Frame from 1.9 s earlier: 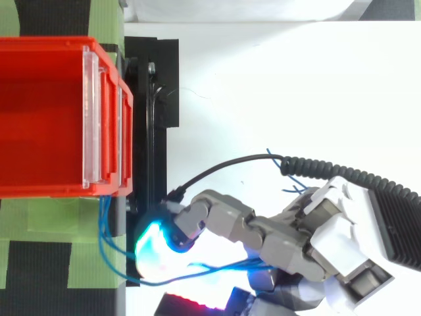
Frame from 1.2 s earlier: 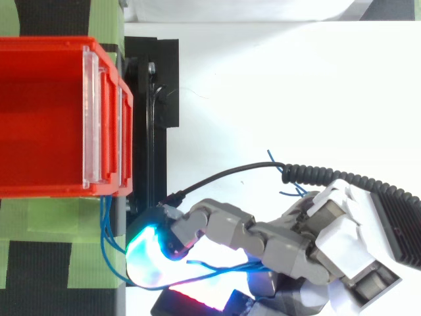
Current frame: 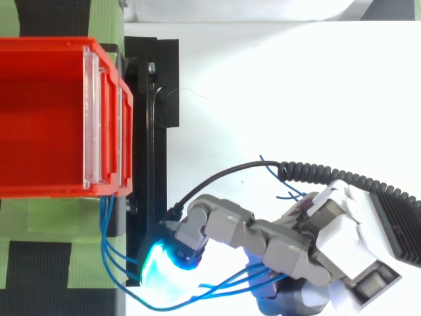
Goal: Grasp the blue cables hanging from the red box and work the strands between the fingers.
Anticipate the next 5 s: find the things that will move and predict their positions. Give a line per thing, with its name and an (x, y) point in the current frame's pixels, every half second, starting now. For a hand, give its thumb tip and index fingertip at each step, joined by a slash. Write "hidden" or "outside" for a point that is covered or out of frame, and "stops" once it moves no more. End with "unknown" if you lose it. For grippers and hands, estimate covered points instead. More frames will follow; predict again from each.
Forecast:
blue cables: (191, 270) (192, 278) (194, 283) (195, 250) (198, 234) (199, 239) (199, 249) (199, 248) (194, 268) (195, 280) (201, 278)
robot hand: (171, 312)/(157, 302) (178, 315)/(168, 315) (187, 315)/(179, 315) (181, 296)/(179, 269) (181, 260)/(189, 229) (179, 263)/(189, 243) (180, 283)/(184, 266) (183, 280)/(184, 270) (175, 302)/(173, 299) (182, 315)/(179, 315) (200, 312)/(201, 311)

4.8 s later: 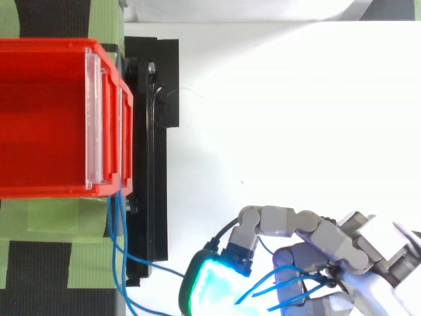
blue cables: (201, 280) (203, 274) (204, 269) (208, 261) (209, 258) (209, 242) (207, 217) (209, 212) (207, 227) (208, 251) (207, 269)
robot hand: (197, 315)/(199, 315) (203, 307)/(206, 302) (208, 297)/(212, 289) (214, 288)/(220, 278) (216, 282)/(223, 274) (209, 256)/(218, 247) (198, 215)/(211, 204) (190, 205)/(203, 193) (195, 230)/(190, 224) (243, 278)/(218, 272) (244, 307)/(224, 298)

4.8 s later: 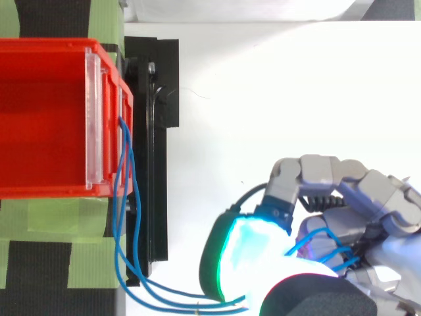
blue cables: (209, 269) (204, 270) (201, 263) (213, 251) (224, 234) (234, 216) (234, 217) (224, 230) (215, 255) (207, 280) (202, 300)
robot hand: (253, 306)/(231, 298) (229, 309)/(214, 298) (191, 293)/(195, 278) (197, 277)/(207, 263) (214, 256)/(230, 243) (234, 233)/(256, 221) (234, 226)/(251, 213) (230, 222)/(230, 219) (222, 255)/(217, 253) (214, 289)/(204, 288) (209, 315)/(196, 315)

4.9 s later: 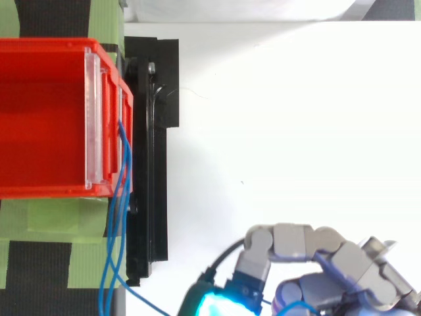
blue cables: (201, 300) (207, 300) (214, 295) (222, 279) (227, 269) (229, 266) stops
robot hand: (207, 315)/(193, 315) (215, 315)/(205, 315) (224, 315)/(220, 315) (238, 309)/(238, 303) (247, 303)/(249, 294) (248, 299)/(252, 289) stops

